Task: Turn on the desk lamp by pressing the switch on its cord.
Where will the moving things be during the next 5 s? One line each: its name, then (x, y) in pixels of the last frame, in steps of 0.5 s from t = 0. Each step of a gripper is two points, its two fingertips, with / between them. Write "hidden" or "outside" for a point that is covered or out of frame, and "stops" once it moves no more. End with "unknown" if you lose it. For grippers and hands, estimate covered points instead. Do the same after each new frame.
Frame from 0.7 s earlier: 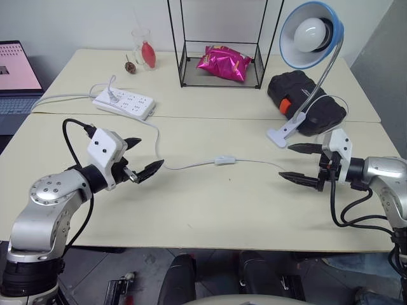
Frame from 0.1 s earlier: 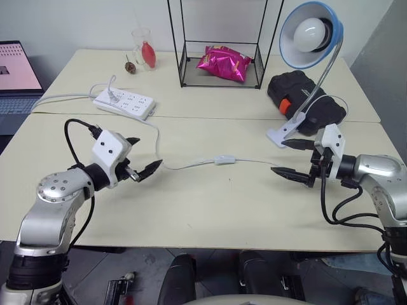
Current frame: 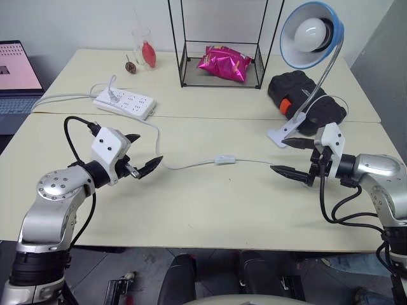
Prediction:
white inline cord switch: (225, 159) (225, 159) (225, 159) (226, 160) (228, 163) (229, 146) (229, 136) stops
left gripper: (141, 135)/(163, 156) (172, 143)/(189, 161) (203, 151)/(215, 166) (218, 155)/(227, 167) (222, 159)/(228, 166) (223, 143)/(230, 152) (222, 133)/(229, 143) stops
right gripper: (281, 141)/(270, 166) (278, 146)/(265, 172) (275, 151)/(260, 178) (274, 152)/(258, 179) (273, 152)/(257, 179) (262, 156)/(244, 164) (237, 141)/(230, 140) (230, 137)/(226, 134) stops

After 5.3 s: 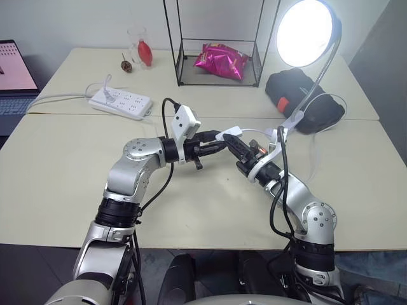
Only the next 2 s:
white inline cord switch: (229, 133) (229, 133) (223, 154) stops
left gripper: (221, 132)/(227, 144) (222, 132)/(230, 141) (216, 151)/(223, 160) (214, 153)/(222, 167) (210, 149)/(221, 172)
right gripper: (228, 137)/(223, 134) (227, 153)/(224, 151) (260, 154)/(247, 184) (268, 138)/(254, 168) (266, 136)/(252, 166)

